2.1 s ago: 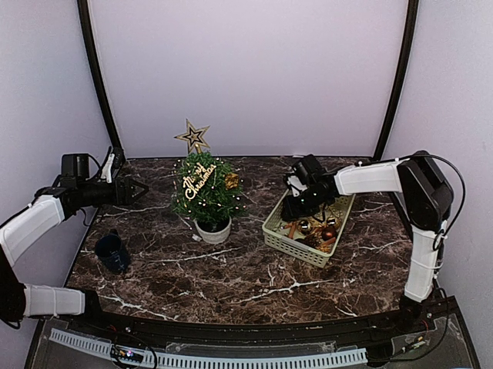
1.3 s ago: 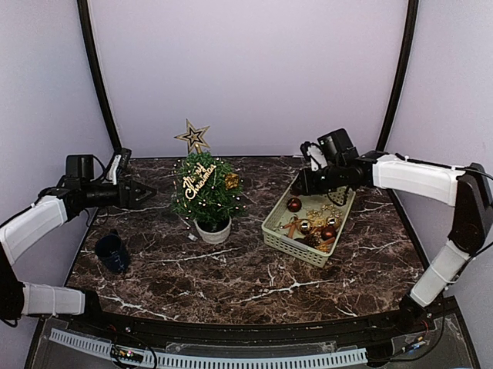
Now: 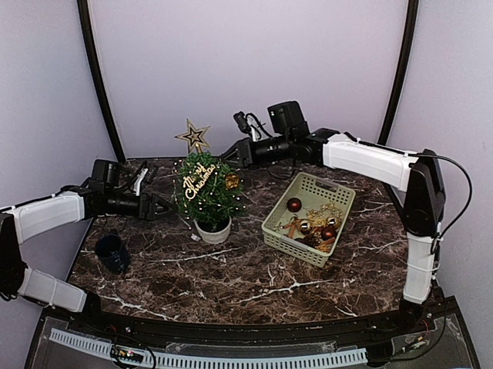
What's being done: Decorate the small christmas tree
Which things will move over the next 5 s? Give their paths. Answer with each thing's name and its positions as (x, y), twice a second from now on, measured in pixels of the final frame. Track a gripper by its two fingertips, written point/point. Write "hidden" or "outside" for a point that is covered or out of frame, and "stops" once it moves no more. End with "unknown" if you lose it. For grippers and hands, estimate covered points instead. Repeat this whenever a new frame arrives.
copper ribbon bow: (292, 226) (292, 226) (292, 226) (292, 226) (292, 226) (292, 226) (292, 226) (290, 226) (289, 226) (292, 221) (299, 200)
robot's left gripper: (168, 209)/(176, 210) (170, 210)/(178, 211) (170, 209)/(178, 209) (168, 208)/(177, 209) (168, 207)/(177, 208) (163, 200)/(173, 202) (141, 182)/(155, 185) (138, 181)/(153, 184) (139, 183)/(154, 186) (138, 182)/(154, 186) (147, 167)/(161, 170)
robot's right gripper: (220, 162)/(226, 163) (219, 166)/(225, 167) (220, 167)/(228, 167) (222, 163)/(233, 162) (222, 157)/(235, 156) (238, 143)/(250, 143) (301, 183)/(314, 184) (293, 206)/(304, 205) (289, 221)/(298, 218) (293, 220)/(294, 220) (304, 184)/(305, 184)

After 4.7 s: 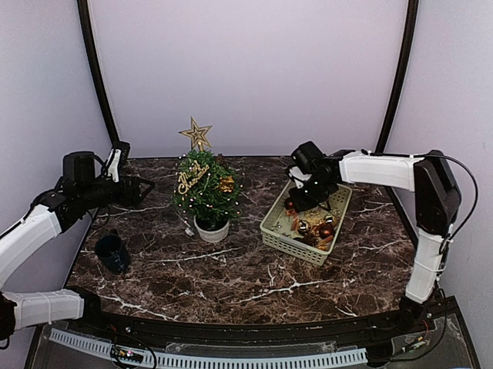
copper ribbon bow: (293, 217) (303, 189) (254, 187) (234, 175) (217, 164) (212, 169) (211, 168) (211, 169) (214, 170) (216, 169) (217, 167)
robot's left gripper: (139, 181)/(154, 184) (166, 168)/(178, 172) (187, 180)/(202, 182) (159, 182)/(175, 180) (158, 186)/(174, 184) (155, 188)/(171, 186) (155, 190)/(171, 188) (154, 189)/(170, 187) (154, 190)/(170, 188) (152, 190)/(169, 188) (139, 193)/(159, 189)
robot's right gripper: (297, 207)/(298, 207) (306, 179)/(307, 179) (261, 177)/(262, 177) (223, 163)/(224, 163) (221, 156)/(222, 156) (215, 162)/(215, 162) (214, 168)/(214, 168) (213, 167)/(215, 166) (211, 166)/(219, 164) (211, 161)/(223, 157) (249, 150)/(268, 147)

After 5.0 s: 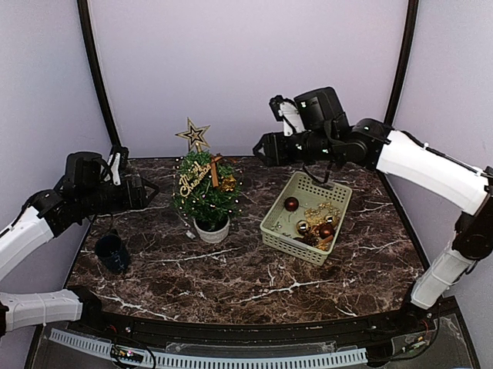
brown pine cone: (307, 239) (307, 239) (307, 240) (301, 242) (288, 237) (286, 215) (282, 187) (269, 259) (303, 292) (330, 300) (329, 300)
robot's left gripper: (137, 192)/(158, 189) (127, 192)/(149, 191) (130, 195)/(151, 196) (129, 194)/(149, 194) (127, 192)/(148, 192) (144, 175)/(161, 178) (211, 167)/(226, 173) (236, 183)/(252, 185) (219, 182)/(236, 187) (189, 190)/(205, 192) (187, 192)/(203, 193)
robot's right gripper: (254, 151)/(273, 149) (294, 209)/(309, 207) (281, 235)/(293, 232) (277, 245)/(289, 240) (279, 237)/(287, 235) (282, 212)/(289, 211) (278, 177)/(285, 178) (252, 167)/(258, 168) (265, 211)/(275, 209) (298, 282)/(318, 276) (316, 294)/(337, 291)

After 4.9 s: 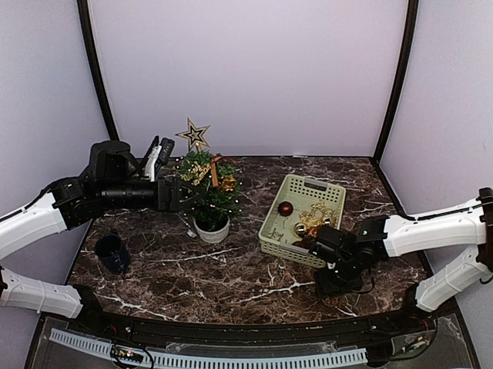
brown pine cone: (330, 300) (327, 300) (327, 297) (326, 296) (325, 295) (319, 291) (305, 260) (275, 213) (234, 202) stops
robot's left gripper: (187, 192)/(204, 193) (187, 191)/(203, 193) (186, 191)/(202, 192) (186, 191)/(202, 192) (186, 191)/(202, 192) (185, 190)/(201, 192) (188, 189)/(203, 191) (199, 190)/(208, 194) (220, 200)/(226, 209) (231, 199)/(230, 207) (233, 201)/(231, 206)
robot's right gripper: (317, 294)/(339, 290) (315, 295)/(333, 293) (317, 296)/(340, 293) (321, 298)/(339, 298) (315, 295)/(328, 296) (319, 292)/(327, 292) (301, 253)/(308, 254) (272, 204)/(278, 205) (231, 192)/(236, 192) (224, 187)/(229, 187) (224, 186)/(228, 186)

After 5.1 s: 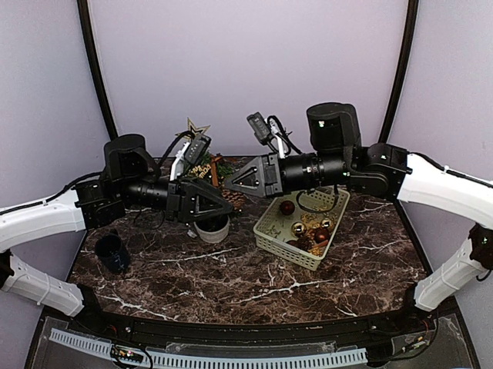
brown pine cone: (233, 199) (233, 201) (225, 194) (182, 182) (156, 183) (162, 196) (169, 198) (175, 199) (180, 198) stops
robot's left gripper: (233, 201)/(231, 205) (233, 203)/(232, 206) (224, 199)/(225, 202) (179, 184)/(184, 185) (151, 187)/(157, 187) (161, 201)/(166, 201) (167, 204)/(172, 204) (172, 207)/(176, 207) (176, 200)/(180, 200) (179, 203)/(183, 202) (183, 204)/(186, 203)
robot's right gripper: (225, 186)/(229, 186) (224, 188)/(234, 189) (246, 171)/(259, 176) (266, 167)/(280, 173) (272, 171)/(286, 176) (227, 171)/(243, 169) (202, 154)/(216, 149) (200, 158)/(210, 154) (202, 160)/(209, 157) stops

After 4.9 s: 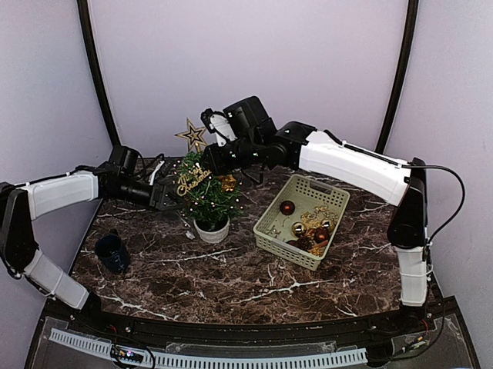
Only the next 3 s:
robot's left gripper: (182, 205)/(185, 204) (183, 204)/(187, 203) (177, 199)/(185, 199) (172, 196)/(181, 197) (164, 194)/(175, 196) (152, 186)/(167, 188) (111, 185)/(131, 180)
robot's right gripper: (201, 163)/(208, 160) (201, 164)/(208, 161) (200, 163)/(209, 161) (200, 164)/(208, 161) (199, 161)/(210, 157) (199, 157)/(222, 150) (275, 158)/(301, 157)

